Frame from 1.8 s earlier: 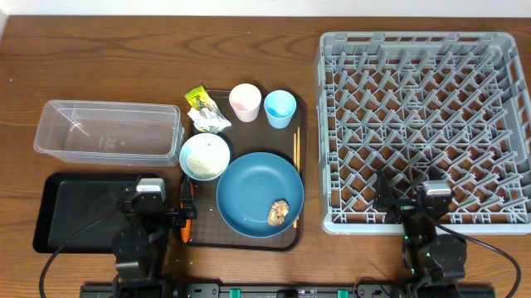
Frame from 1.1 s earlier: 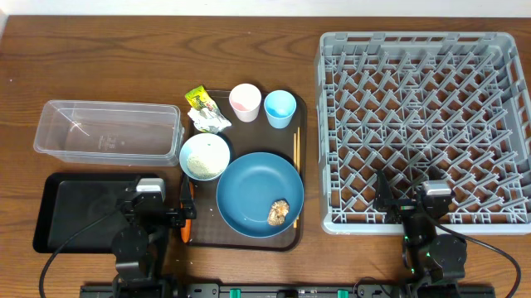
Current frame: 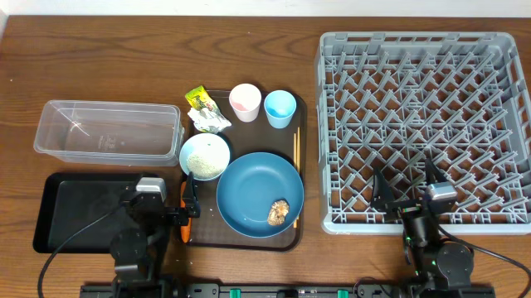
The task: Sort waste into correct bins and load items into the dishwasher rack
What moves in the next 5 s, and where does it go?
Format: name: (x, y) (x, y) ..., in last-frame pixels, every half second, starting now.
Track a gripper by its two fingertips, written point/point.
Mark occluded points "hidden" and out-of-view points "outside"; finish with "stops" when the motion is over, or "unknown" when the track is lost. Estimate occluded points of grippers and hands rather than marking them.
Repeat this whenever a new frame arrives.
pink cup: (245, 102) (245, 102) (245, 102) (244, 102) (244, 103) (244, 103) (262, 113) (281, 122) (288, 125) (289, 123) (376, 112)
robot's left gripper: (149, 171)/(193, 174) (149, 145)/(193, 145) (171, 118)/(208, 112) (210, 80)/(247, 82) (220, 96)/(244, 96) (232, 104)/(233, 104) (239, 100)/(240, 100) (275, 113)/(276, 114) (283, 115)/(283, 115) (276, 98)/(288, 120) (240, 95)/(270, 111)
robot's right gripper: (379, 167)/(423, 160) (382, 125)/(428, 123) (354, 100)/(395, 97) (353, 97)/(392, 95) (355, 106)/(396, 108) (356, 106)/(396, 108) (341, 96)/(374, 89) (321, 129)/(320, 93) (300, 146)/(293, 117) (296, 136)/(294, 115) (376, 98)/(395, 97)

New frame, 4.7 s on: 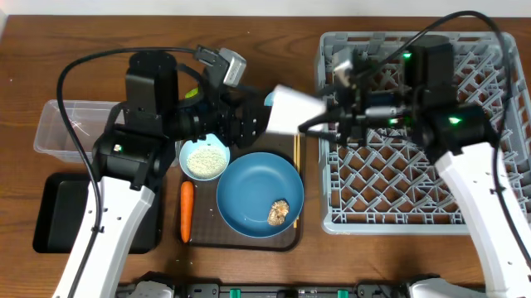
pink cup: (295, 112) (429, 112) (463, 147) (445, 153) (441, 156) stops
light blue cup: (280, 108) (280, 108) (280, 108) (280, 108) (279, 109) (273, 112) (275, 104) (285, 108) (291, 118) (291, 122) (344, 98)
robot's left gripper: (258, 90)/(281, 111) (237, 95)/(267, 111) (235, 95)/(267, 111) (235, 96)/(266, 111) (245, 83)/(274, 93) (254, 104)/(272, 108) (264, 109)/(265, 109) (281, 92)/(282, 93) (289, 111)/(289, 112) (289, 113)/(290, 114) (266, 86)/(286, 104)
robot's right gripper: (303, 123)/(307, 105) (431, 117)/(451, 126) (457, 143)/(478, 156) (437, 140)/(467, 160) (414, 106)/(443, 122) (391, 107)/(422, 117) (392, 106)/(424, 115) (357, 113)/(374, 97) (309, 146)/(307, 107) (297, 145)/(294, 120) (318, 117)/(327, 99)

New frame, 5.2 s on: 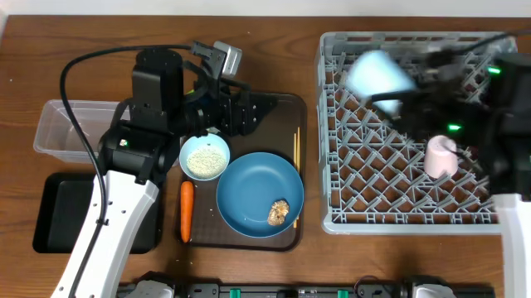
light blue cup: (380, 80) (499, 130) (508, 151) (490, 148) (482, 146) stops
robot's left gripper: (251, 85)/(276, 98) (244, 84)/(271, 95) (243, 87)/(270, 98) (241, 93)/(268, 104) (215, 115)/(246, 120) (214, 144)/(239, 147) (203, 120)/(229, 123) (206, 121)/(226, 123) (198, 117)/(221, 119) (208, 115)/(210, 115) (199, 107)/(200, 107)
robot's right gripper: (379, 98)/(397, 93) (491, 134)/(510, 150) (504, 145)/(520, 163) (488, 129)/(505, 152) (469, 103)/(489, 123) (404, 97)/(432, 104) (393, 98)/(420, 103) stops

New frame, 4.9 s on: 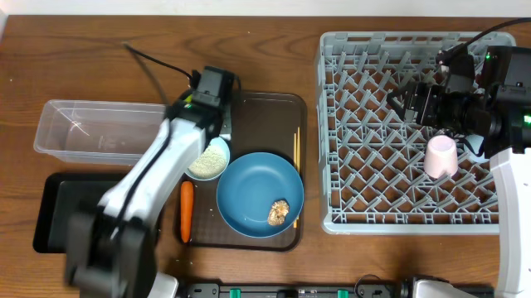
robot's left gripper: (206, 114)/(207, 114) (154, 106)/(155, 106) (137, 111)/(156, 106) (210, 103)/(227, 107) (214, 112)/(229, 116) (215, 111)/(216, 111) (210, 96)/(211, 97) (207, 95)/(220, 98) (205, 102)/(225, 106) (206, 102)/(213, 103) (210, 106)/(211, 107)

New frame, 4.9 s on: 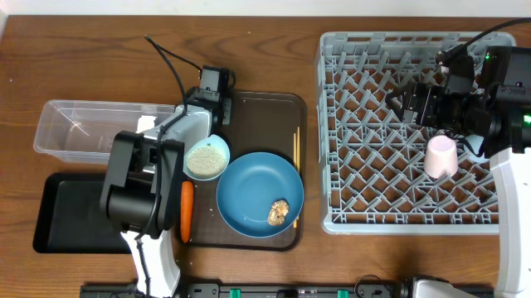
yellow foil wrapper: hidden hidden hidden hidden hidden hidden (227, 112) (227, 112) (222, 112) (203, 119) (176, 130)
robot's left gripper: (209, 106)/(210, 106) (208, 92)/(209, 93) (200, 95)/(217, 97) (202, 106)/(217, 108) (214, 110)/(215, 110) (222, 99)/(223, 99) (186, 94)/(188, 94) (196, 110)/(220, 112) (209, 121)/(210, 121) (146, 109)/(147, 109) (122, 132)/(123, 130)

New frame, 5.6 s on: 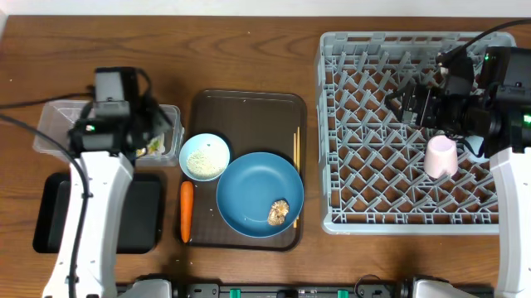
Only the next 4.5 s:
yellow foil wrapper: (144, 144) hidden (134, 143) (134, 143) (128, 146) hidden hidden (124, 147) stops
light blue bowl: (205, 156) (205, 156) (205, 156) (205, 147) hidden hidden (143, 166) (136, 194) (121, 204) (116, 198)
white rice: (205, 161) (205, 161) (205, 161) (205, 152) hidden hidden (143, 172) (133, 203) (125, 222) (131, 229)
robot's left gripper: (137, 129)/(163, 115) (205, 131)/(231, 136) (223, 143)/(238, 147) (229, 149)/(230, 149) (224, 136)/(224, 137) (207, 142)/(208, 142) (161, 146)/(162, 146) (146, 177)/(146, 177) (124, 193)/(124, 192) (117, 190)/(117, 189)

